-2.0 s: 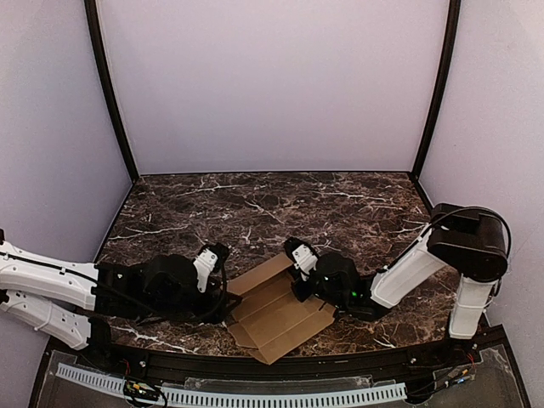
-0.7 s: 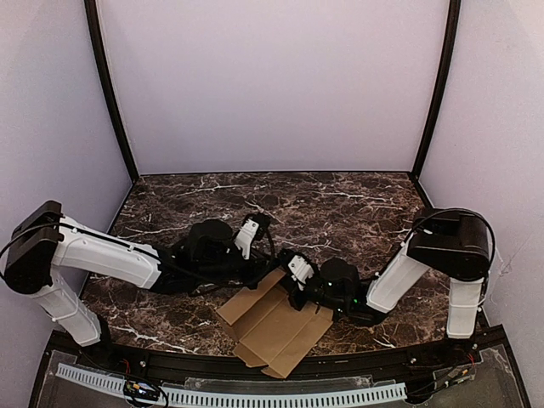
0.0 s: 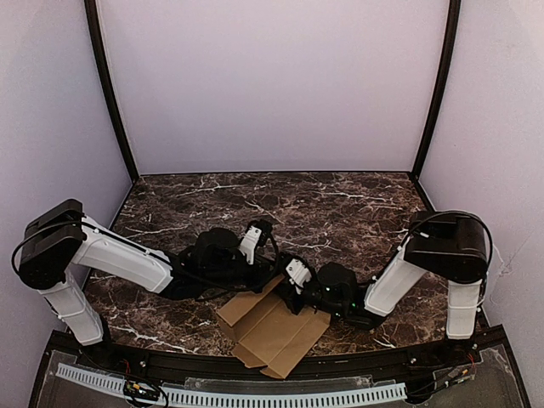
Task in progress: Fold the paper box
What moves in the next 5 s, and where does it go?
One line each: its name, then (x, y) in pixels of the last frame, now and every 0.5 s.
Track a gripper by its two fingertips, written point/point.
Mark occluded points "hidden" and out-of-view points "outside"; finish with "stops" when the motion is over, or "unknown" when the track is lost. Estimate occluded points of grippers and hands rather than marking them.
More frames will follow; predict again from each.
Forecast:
robot's left gripper: (282, 268)/(283, 268) (283, 268)/(283, 268) (284, 268)/(284, 268) (285, 268)/(285, 268) (279, 266)/(282, 267) (263, 264)/(269, 267) (268, 265)/(269, 265) (266, 265)/(267, 265) (263, 265)/(264, 265) (249, 258)/(253, 260) (237, 269)/(241, 271)
robot's right gripper: (268, 283)/(274, 276) (273, 283)/(276, 280) (273, 281)/(273, 281) (268, 277)/(269, 276) (267, 277)/(268, 276) (267, 277)/(268, 277) (266, 280)/(271, 274) (272, 283)/(283, 270) (284, 291)/(299, 272) (307, 297)/(326, 278) (314, 325)/(333, 321)

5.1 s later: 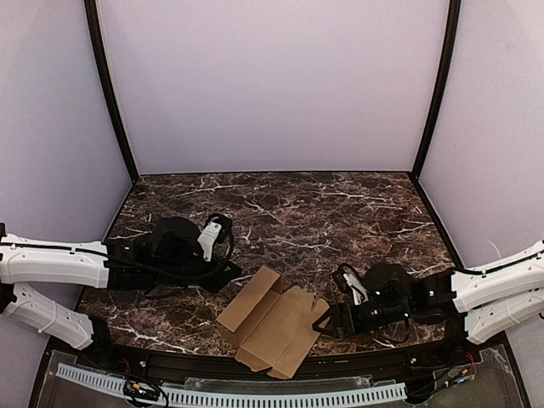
brown cardboard box: (269, 320) (269, 320) (263, 313) (257, 307) (251, 300) (256, 256) (278, 246) (299, 262) (299, 273) stops
robot's left gripper: (237, 269)/(241, 271) (242, 278)/(247, 280) (244, 282)/(248, 284) (240, 283)/(245, 285) (224, 269)/(230, 272) (190, 235)/(198, 238) (181, 227)/(188, 230) (182, 231)/(190, 235) (195, 242)/(202, 245) (215, 250)/(221, 252) (225, 251)/(231, 253)
robot's right gripper: (314, 328)/(332, 325) (310, 336)/(323, 341) (299, 333)/(307, 339) (296, 315)/(301, 317) (293, 296)/(293, 296) (297, 241)/(297, 240) (306, 226)/(306, 226) (306, 234)/(306, 234) (299, 261)/(299, 261) (290, 281)/(289, 270) (292, 267)/(294, 241)

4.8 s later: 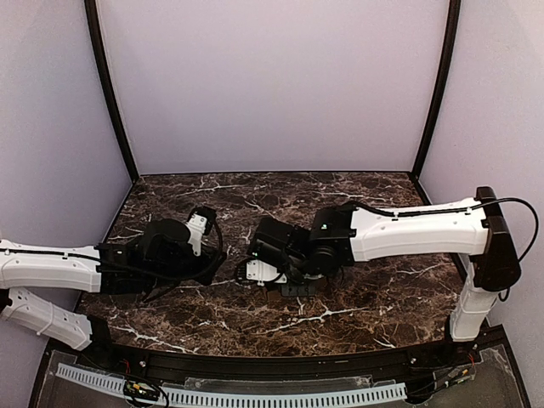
robot's left gripper: (220, 253)/(226, 255) (225, 251)/(235, 256) (222, 263)/(240, 282) (237, 270)/(248, 291) (240, 257)/(248, 273) (242, 265)/(248, 276) (245, 265)/(248, 271) (249, 267)/(249, 268) (242, 268)/(243, 268) (236, 271)/(236, 271) (236, 271)/(236, 271)
robot's right gripper: (288, 284)/(288, 266) (311, 242)/(322, 209) (346, 250)/(373, 222) (338, 251)/(365, 232) (341, 254)/(369, 236) (343, 250)/(371, 233) (343, 250)/(371, 235) (346, 255)/(374, 240) (341, 273)/(357, 253) (336, 266)/(343, 253) (334, 266)/(336, 261)

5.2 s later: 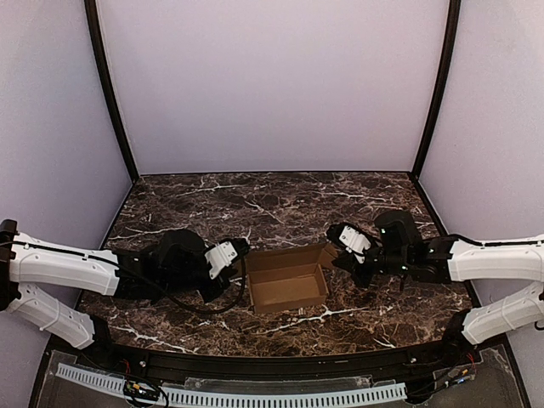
brown cardboard box: (287, 279) (285, 274) (283, 275) (284, 283) (285, 286) (285, 290) (284, 292) (283, 295) stops
robot's left gripper: (236, 271)/(236, 271) (239, 263)/(240, 263) (244, 268)/(244, 268) (248, 278)/(248, 278) (248, 279)/(249, 279) (249, 283)/(251, 284) (249, 285)/(250, 286) (246, 292)/(246, 293) stops
robot's right gripper: (334, 262)/(334, 262) (326, 268)/(326, 267) (314, 271)/(314, 271) (317, 280)/(317, 280) (317, 285)/(317, 285) (317, 285)/(317, 285) (316, 286)/(317, 286) (313, 297)/(320, 294) (316, 307)/(336, 297) (336, 296)/(353, 283) (295, 267)/(296, 266)

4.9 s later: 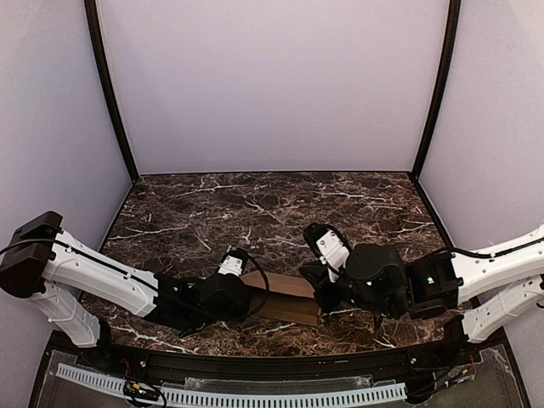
brown cardboard box: (281, 298) (281, 300) (280, 302) (279, 303) (283, 306) (286, 307) (293, 309) (297, 311) (294, 310) (280, 308) (281, 309)
robot's left gripper: (245, 291)/(246, 291) (245, 290)/(246, 291) (240, 292)/(250, 297) (220, 306)/(234, 314) (213, 290)/(231, 302) (235, 268)/(252, 280) (250, 284)/(264, 293) (255, 290)/(266, 295) (251, 293)/(260, 296) (232, 297)/(242, 300) (224, 283)/(241, 287)
robot's right gripper: (301, 269)/(303, 266) (282, 275)/(282, 275) (278, 280)/(278, 280) (279, 288)/(279, 288) (283, 292)/(283, 292) (302, 277)/(306, 274) (326, 302)/(344, 295) (328, 311)/(349, 310) (325, 308)/(337, 311) (317, 301)/(318, 301) (317, 299)/(318, 299)

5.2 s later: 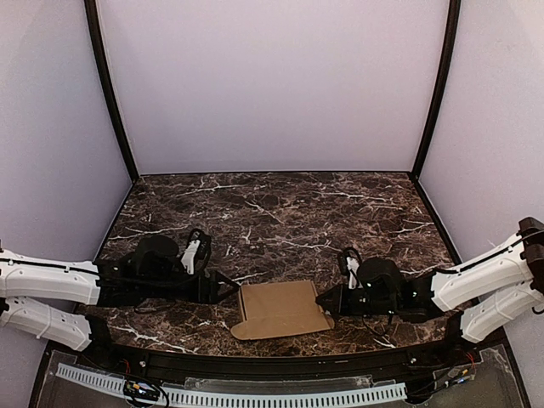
brown cardboard box: (281, 309) (282, 310) (282, 310) (283, 310) (282, 309) (280, 309) (279, 306) (277, 300) (266, 294) (249, 299) (241, 304)
robot's left gripper: (220, 287)/(238, 288) (229, 307)/(243, 296) (238, 312)/(249, 298) (239, 315)/(248, 301) (234, 317)/(246, 305) (243, 316)/(253, 303) (248, 311)/(253, 302) (245, 302)/(249, 292) (238, 299)/(239, 285) (214, 301)/(212, 288) (210, 308)/(209, 294)
robot's right gripper: (318, 299)/(319, 299) (317, 298)/(318, 298) (316, 297)/(317, 297) (316, 296)/(317, 296) (317, 296)/(317, 296) (315, 297)/(315, 297) (315, 298)/(315, 298) (321, 281)/(334, 274) (301, 296)/(311, 251) (316, 316)/(312, 268) (299, 313)/(297, 273)

